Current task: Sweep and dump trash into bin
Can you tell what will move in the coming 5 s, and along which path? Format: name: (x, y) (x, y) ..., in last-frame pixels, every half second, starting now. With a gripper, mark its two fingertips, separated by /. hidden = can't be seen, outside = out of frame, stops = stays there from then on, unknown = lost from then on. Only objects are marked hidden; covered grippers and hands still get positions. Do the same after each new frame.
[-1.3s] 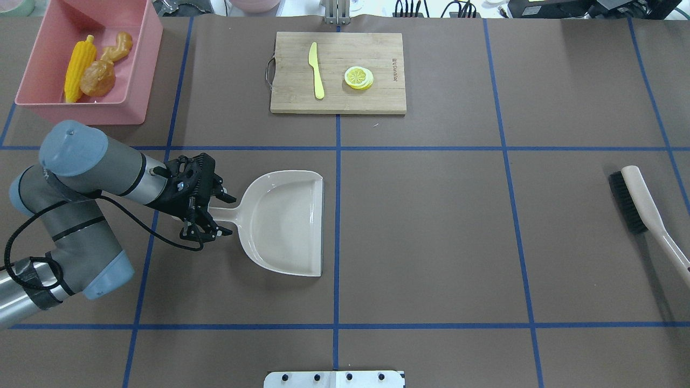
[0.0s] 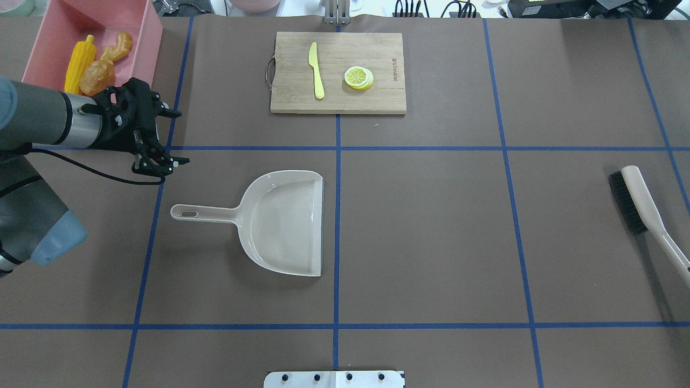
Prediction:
robot's left gripper: (178, 116)/(185, 158) (134, 87)/(151, 128) (99, 100)/(127, 129) (25, 116)/(57, 134) outside outside outside outside outside outside outside

